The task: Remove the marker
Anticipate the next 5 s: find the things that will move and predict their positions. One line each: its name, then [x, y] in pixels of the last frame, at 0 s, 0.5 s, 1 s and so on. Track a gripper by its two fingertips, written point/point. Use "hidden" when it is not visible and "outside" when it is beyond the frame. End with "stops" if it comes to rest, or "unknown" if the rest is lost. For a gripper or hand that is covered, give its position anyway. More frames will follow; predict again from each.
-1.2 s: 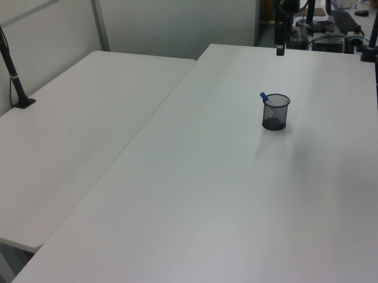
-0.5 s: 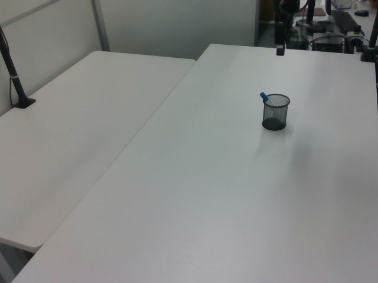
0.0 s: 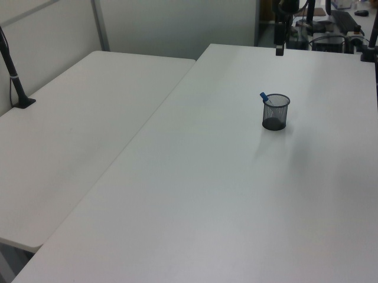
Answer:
white marker with blue cap: [272, 108] [272, 108] [272, 108] [272, 108] [272, 108] [272, 108] [272, 108] [272, 105] [272, 92] [276, 72] [280, 92]
gripper: [285, 42]/[279, 55] [284, 43]/[279, 56] [281, 45]/[275, 57] [276, 58]/[271, 70] [271, 75]/[267, 85] [266, 88]/[264, 97] [266, 93]/[265, 97] [265, 93]/[265, 96] [264, 78]/[264, 80] [270, 56]/[269, 58] [271, 74]/[270, 77]

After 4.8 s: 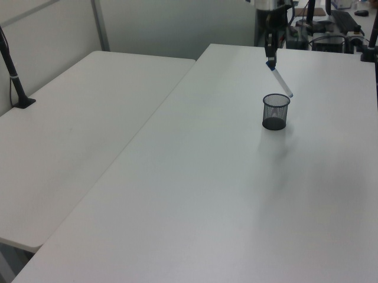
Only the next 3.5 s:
white marker with blue cap: [280, 80] [281, 107] [278, 135] [272, 146] [269, 156] [269, 157] [270, 153] [270, 152]
gripper: [273, 62]/[272, 65] [271, 89]/[270, 92] [268, 120]/[267, 122] [258, 131]/[257, 137] [251, 105]/[245, 120] [267, 61]/[258, 75] [280, 40]/[269, 52] unknown

